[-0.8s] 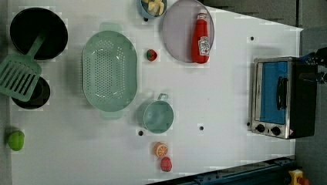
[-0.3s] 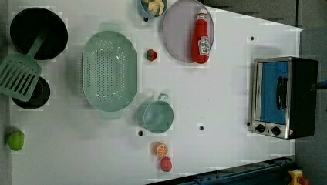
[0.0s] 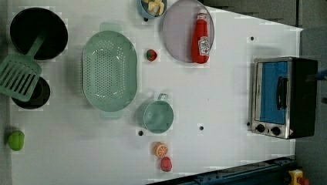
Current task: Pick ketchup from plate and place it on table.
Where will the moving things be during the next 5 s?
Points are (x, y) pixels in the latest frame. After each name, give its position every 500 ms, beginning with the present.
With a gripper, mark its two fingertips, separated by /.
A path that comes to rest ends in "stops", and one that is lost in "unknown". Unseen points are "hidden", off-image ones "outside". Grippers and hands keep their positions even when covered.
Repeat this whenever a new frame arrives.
red ketchup bottle: (201, 38) (201, 38) (201, 38) (201, 38) (201, 38) (200, 37) (201, 34) (219, 28) (237, 32) (240, 54) (243, 76)
black robot gripper: (308, 78)/(321, 101) (264, 63)/(281, 80) (240, 55)/(257, 68) (216, 48)/(233, 56) (198, 45)/(213, 50) (189, 47)/(199, 49) (191, 45)/(198, 47) (208, 40)/(215, 41) (225, 43)/(232, 44) (227, 64)/(235, 66) (230, 85)/(238, 87)

